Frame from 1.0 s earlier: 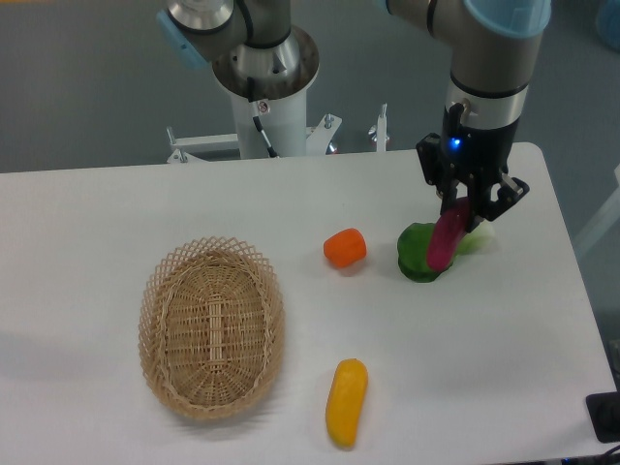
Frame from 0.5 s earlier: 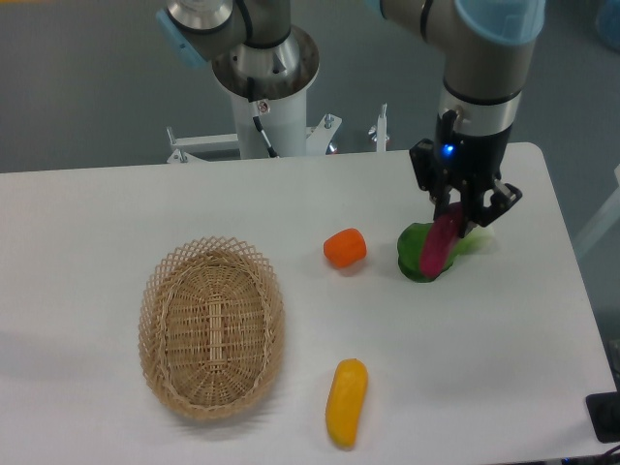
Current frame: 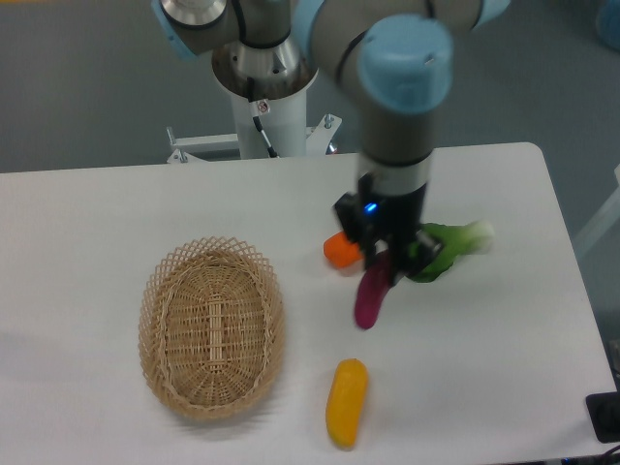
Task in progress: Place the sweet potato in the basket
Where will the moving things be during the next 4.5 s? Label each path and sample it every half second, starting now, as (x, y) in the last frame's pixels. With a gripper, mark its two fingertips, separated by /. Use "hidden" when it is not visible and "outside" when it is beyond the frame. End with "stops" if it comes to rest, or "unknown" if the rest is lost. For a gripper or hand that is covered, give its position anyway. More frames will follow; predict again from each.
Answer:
purple sweet potato: (374, 290) (262, 354) (217, 340) (208, 329) (210, 334) (215, 337) stops
gripper: (393, 299)/(371, 288) (282, 364)/(262, 355) (233, 347)/(220, 335) (219, 341)/(209, 328) (223, 351)/(207, 332) (224, 372)/(192, 334) (250, 375)/(198, 349) (369, 323)/(310, 299) (445, 262)/(394, 227) (463, 255)/(411, 222)

